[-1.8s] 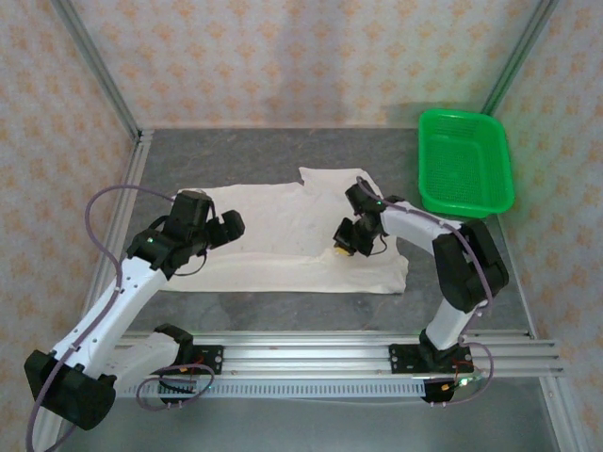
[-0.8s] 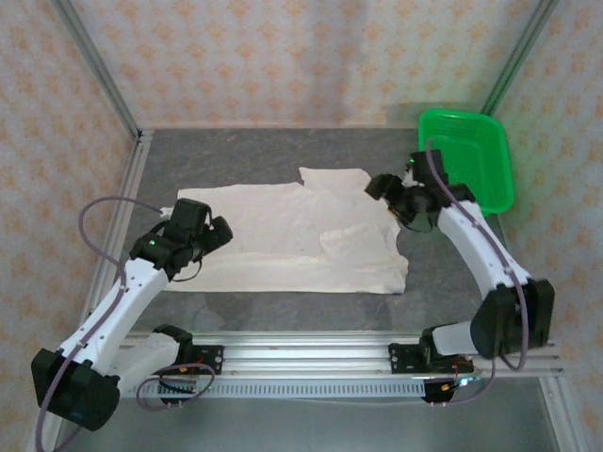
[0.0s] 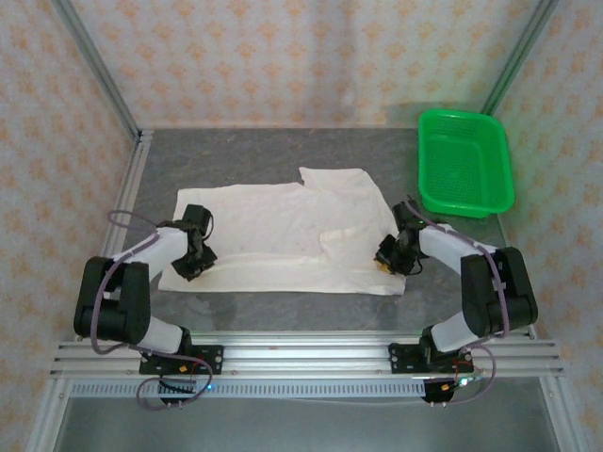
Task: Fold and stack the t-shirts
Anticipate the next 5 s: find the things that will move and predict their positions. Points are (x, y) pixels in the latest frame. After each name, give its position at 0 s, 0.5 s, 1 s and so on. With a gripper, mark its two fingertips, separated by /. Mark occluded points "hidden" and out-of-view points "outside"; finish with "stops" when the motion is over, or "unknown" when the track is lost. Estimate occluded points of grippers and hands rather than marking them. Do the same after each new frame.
white t-shirt: (289, 235) (293, 243) (297, 250) (297, 250) (297, 250) (297, 250) (297, 250) (297, 248) stops
robot's left gripper: (194, 273)/(202, 268) (198, 278)/(205, 274) (193, 260)/(214, 247) (184, 163)/(210, 148) (185, 173)/(206, 163) (183, 187)/(202, 177) (176, 200)/(195, 191) (177, 204)/(193, 195) (181, 203)/(193, 196) (191, 198)/(191, 198) (194, 198)/(194, 198)
robot's right gripper: (380, 264)/(383, 267) (394, 282)/(399, 285) (394, 254)/(411, 265) (377, 154)/(396, 160) (366, 172)/(380, 173) (365, 183)/(377, 184) (368, 186)/(375, 186) (366, 180)/(366, 180) (365, 167)/(365, 167) (366, 165)/(379, 166) (360, 161)/(372, 165)

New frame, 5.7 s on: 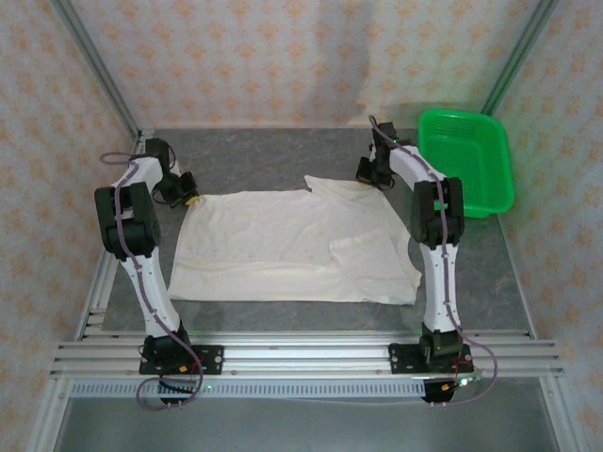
robot's right gripper: (362, 181)/(362, 182) (359, 198)/(359, 198) (334, 222)/(341, 222) (349, 190)/(359, 195) (345, 205)/(354, 209) (345, 205)/(353, 209) (345, 203)/(352, 205) (350, 193)/(350, 193) (358, 176)/(358, 176) (367, 155)/(367, 155) (370, 148)/(370, 148)

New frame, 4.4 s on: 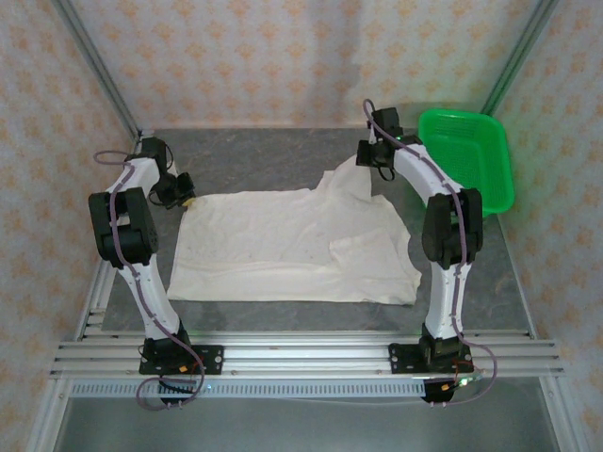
white t-shirt: (298, 241) (299, 240) (297, 242) (295, 245) (294, 250) (294, 258) (294, 260) stops
robot's left gripper: (192, 200)/(192, 200) (188, 195)/(188, 195) (185, 187)/(185, 187) (184, 198)/(184, 198) (178, 202)/(178, 202) (176, 215)/(176, 215) (177, 235)/(177, 235) (176, 245)/(176, 245) (173, 246)/(173, 246) (160, 257)/(177, 248) (188, 202)/(213, 190)
robot's right gripper: (365, 157)/(365, 157) (369, 150)/(369, 150) (375, 147)/(375, 147) (384, 176)/(384, 176) (389, 211)/(389, 211) (383, 236)/(383, 236) (387, 249)/(387, 250) (389, 258)/(389, 258) (391, 261)/(391, 261) (388, 264)/(399, 269) (366, 235)/(384, 241)

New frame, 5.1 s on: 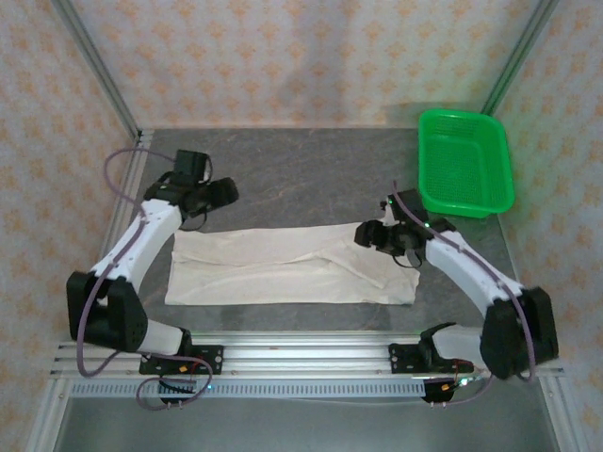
robot's left gripper: (206, 202)/(231, 192) (232, 203)/(258, 197) (216, 202)/(244, 194) (198, 199)/(231, 191) (187, 200)/(222, 191) (191, 202)/(226, 195) (204, 202)/(238, 202) (215, 227)/(250, 226) (195, 242)/(225, 234) (182, 229)/(211, 216) (195, 236)/(199, 234)
robot's right gripper: (359, 238)/(376, 243) (335, 238)/(348, 238) (334, 241)/(342, 241) (339, 242)/(339, 242) (327, 250)/(327, 250) (315, 280)/(318, 280) (330, 254)/(340, 255) (360, 267)/(372, 271) (359, 260)/(371, 264) (360, 237)/(383, 246) (366, 253)/(372, 257)

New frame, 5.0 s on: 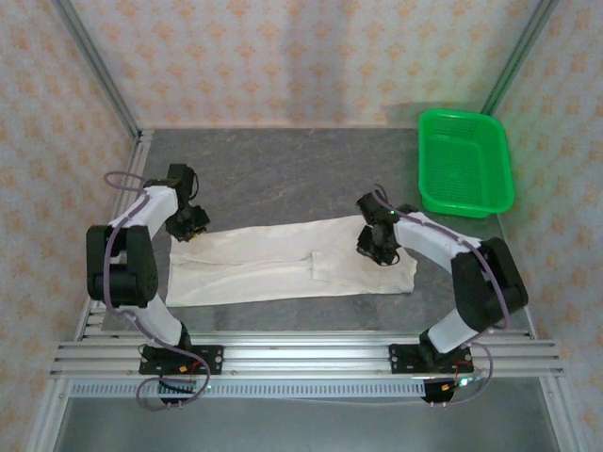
white t-shirt: (292, 261) (286, 237) (298, 234) (309, 231) (316, 230) stops
robot's left gripper: (195, 236)/(199, 234) (190, 240)/(190, 240) (214, 249)/(214, 248) (262, 277)/(263, 276) (291, 302)/(293, 300) (261, 269)/(277, 253) (262, 265)/(277, 254) (245, 298)/(260, 288) (247, 315)/(261, 305) (264, 319)/(276, 311) (272, 317)/(283, 311)
robot's right gripper: (366, 253)/(372, 256) (353, 219)/(358, 222) (338, 158)/(343, 163) (312, 136)/(320, 145) (329, 125)/(342, 136) (344, 235)/(360, 244) (342, 237)/(356, 244) (341, 235)/(356, 243) (335, 220)/(351, 229) (355, 278)/(370, 289) (354, 306)/(370, 315)

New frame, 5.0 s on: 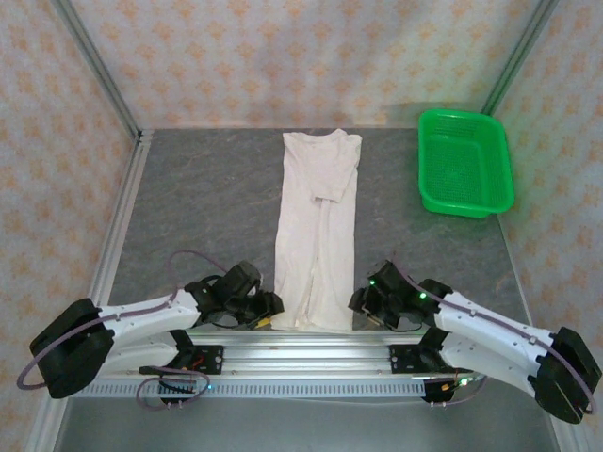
white t-shirt: (318, 232) (318, 232) (318, 232) (318, 232) (318, 232) (317, 216) (317, 201) (316, 198) (316, 195) stops
robot's left gripper: (272, 317)/(283, 311) (280, 313)/(285, 310) (283, 309)/(285, 308) (284, 308)/(286, 307) (284, 305)/(285, 304) (283, 281)/(283, 281) (275, 238)/(275, 238) (275, 214)/(275, 214) (280, 205)/(280, 205) (282, 194)/(282, 194) (282, 194)/(285, 192)
robot's right gripper: (354, 306)/(369, 316) (345, 308)/(359, 316) (344, 314)/(357, 321) (352, 320)/(355, 321) (345, 316)/(345, 316) (347, 287)/(347, 287) (350, 241)/(351, 241) (349, 221)/(349, 221) (345, 208)/(345, 208) stops

